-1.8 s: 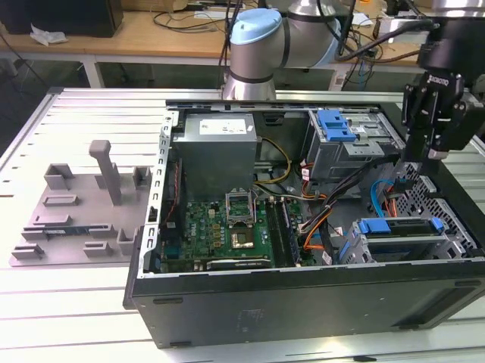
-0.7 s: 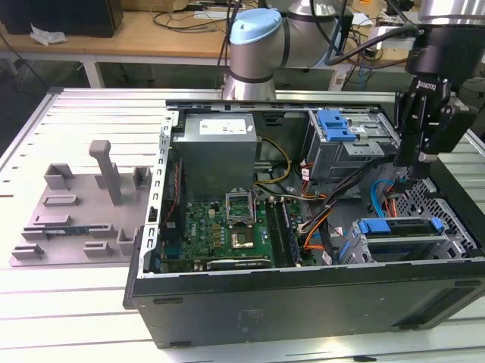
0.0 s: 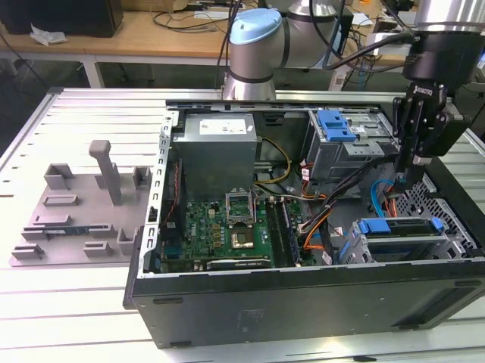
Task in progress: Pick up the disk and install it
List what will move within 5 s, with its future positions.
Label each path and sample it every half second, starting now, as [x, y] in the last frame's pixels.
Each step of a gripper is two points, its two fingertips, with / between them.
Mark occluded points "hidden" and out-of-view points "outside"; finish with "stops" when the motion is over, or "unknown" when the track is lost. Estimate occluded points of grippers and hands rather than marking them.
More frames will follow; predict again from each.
gripper: [405, 172]/[413, 179] [403, 175]/[411, 182] [402, 176]/[410, 183] [402, 177]/[409, 183] [404, 180]/[406, 182] [403, 180]/[406, 182] [405, 179]/[407, 181] [407, 177]/[409, 180] [410, 181]/[412, 184] [412, 185]/[414, 187] [412, 185]/[414, 188]

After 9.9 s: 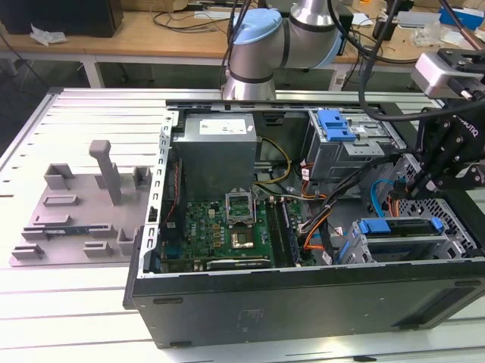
black SATA power connector: [408, 193] [410, 195] [412, 197] [415, 199] [417, 201] [419, 203] [419, 205] stops
gripper: [419, 191]/[421, 195] [420, 193]/[423, 197] [422, 196]/[425, 200] [423, 197]/[425, 200] [425, 198]/[428, 201] [426, 198]/[428, 202] [427, 201]/[429, 205] [426, 203]/[428, 207] stops

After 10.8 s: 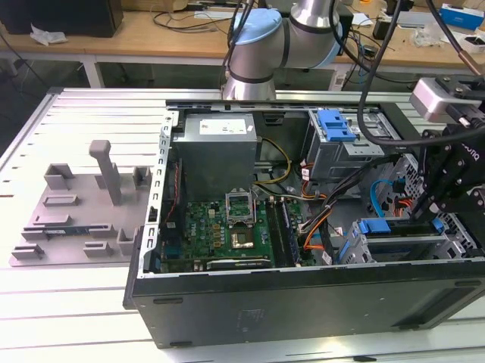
gripper: [422, 213]/[425, 217] [422, 214]/[424, 218] [421, 215]/[423, 218] [420, 215]/[423, 219] [420, 216]/[422, 220] [419, 210]/[426, 222] [424, 204]/[431, 216] [424, 204]/[431, 216] [424, 204]/[431, 216] [424, 204]/[431, 216] [428, 196]/[436, 208]

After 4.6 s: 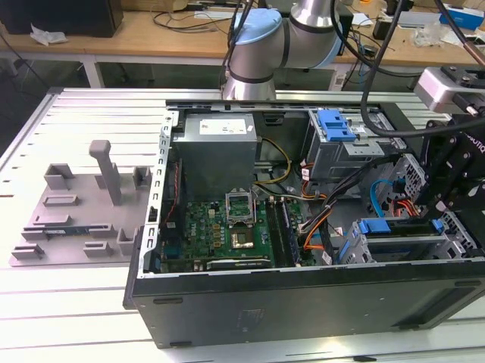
gripper: [423, 203]/[431, 216] [428, 192]/[436, 205] [425, 181]/[433, 192] [421, 175]/[429, 184] [412, 172]/[420, 180] [396, 178]/[404, 185] [397, 179]/[404, 186] [397, 179]/[404, 186] [399, 182]/[401, 184] stops

